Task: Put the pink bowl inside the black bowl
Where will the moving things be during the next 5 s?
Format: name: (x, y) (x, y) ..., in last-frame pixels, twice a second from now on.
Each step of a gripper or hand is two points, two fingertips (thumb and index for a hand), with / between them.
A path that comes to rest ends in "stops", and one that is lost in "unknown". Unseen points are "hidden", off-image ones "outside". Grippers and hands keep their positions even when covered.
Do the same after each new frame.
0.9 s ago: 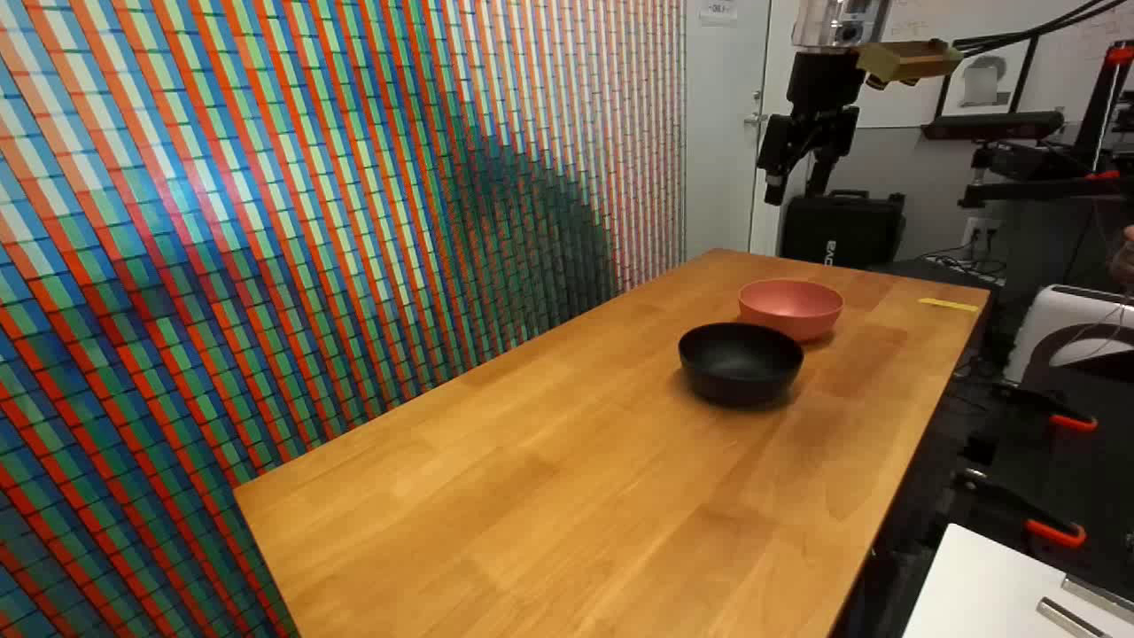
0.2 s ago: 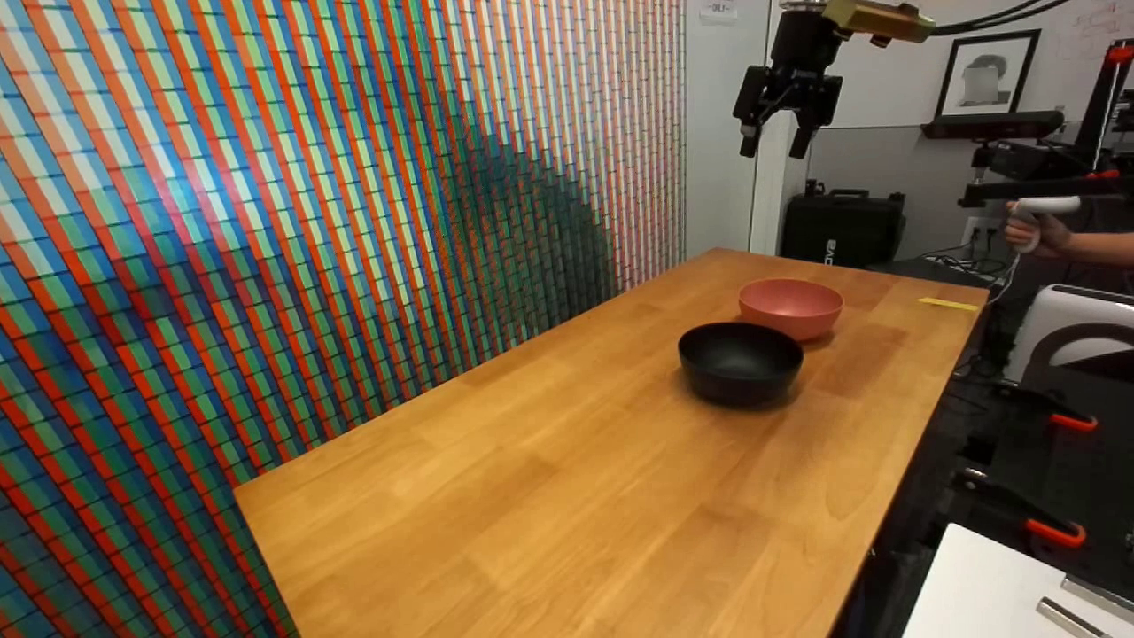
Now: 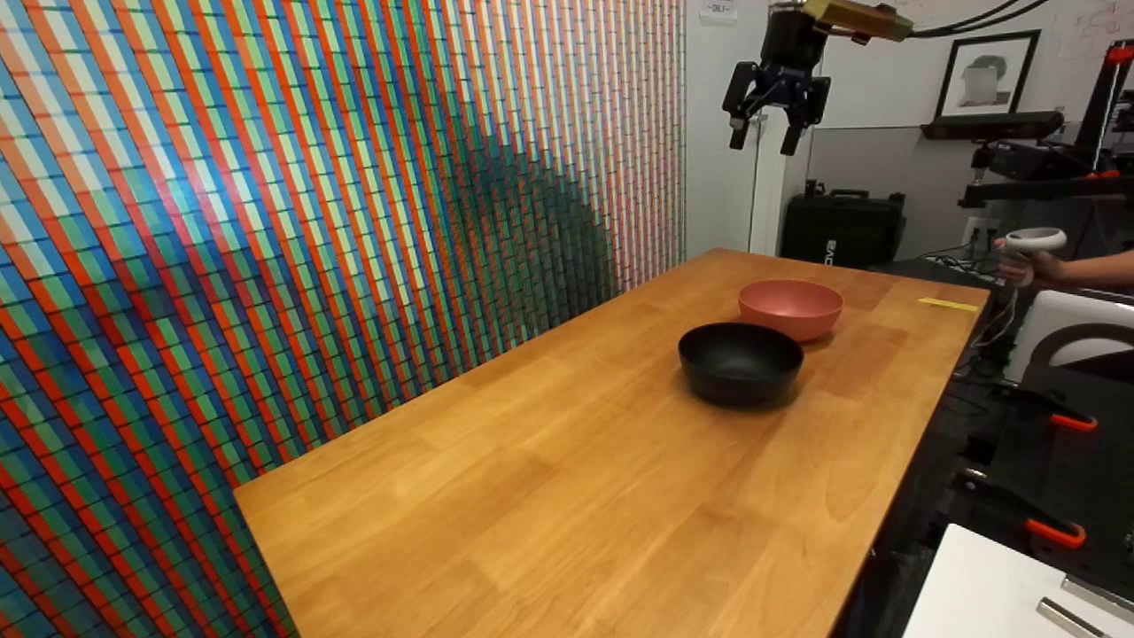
pink bowl: (790, 310) (790, 310) (790, 310) (790, 310) (790, 305) (790, 300) (778, 293) (761, 286) (743, 279) (739, 309) (736, 333)
human hand: (1006, 245)/(998, 255) (1015, 296)/(1004, 307) (1006, 321)/(994, 331) (1006, 338)/(993, 348) (1012, 311)/(998, 321) (1020, 273)/(1006, 284) (1028, 271)/(1012, 282) (1036, 286)/(1019, 298) (1044, 301)/(1025, 313) (1054, 325)/(1033, 334) (1063, 319)/(1040, 327)
gripper: (786, 156)/(739, 152) (786, 229)/(740, 233) (781, 273)/(736, 281) (764, 301)/(720, 309) (753, 321)/(731, 325) (745, 304)/(742, 304) (738, 264)/(736, 264) (701, 232)/(699, 233) (699, 270)/(697, 271) (706, 320)/(704, 321) (703, 343)/(701, 344)

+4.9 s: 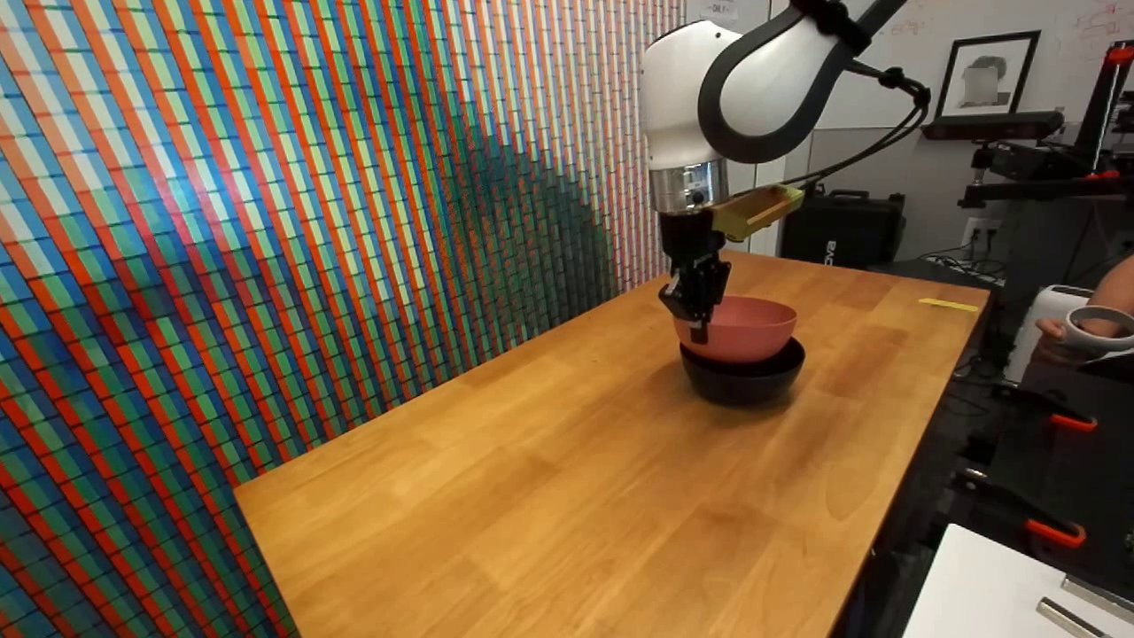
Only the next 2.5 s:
pink bowl: (735, 330) (738, 344) (741, 356) stops
human hand: (1061, 323)/(1038, 331) (1068, 307)/(1046, 315) (1073, 287)/(1052, 294) (1068, 235)/(1049, 245) (1056, 207)/(1040, 216) (1058, 206)/(1042, 215)
gripper: (703, 340)/(701, 342) (712, 345)/(707, 349) (728, 326)/(704, 347) (748, 273)/(708, 291) (768, 205)/(724, 213) (782, 166)/(736, 170)

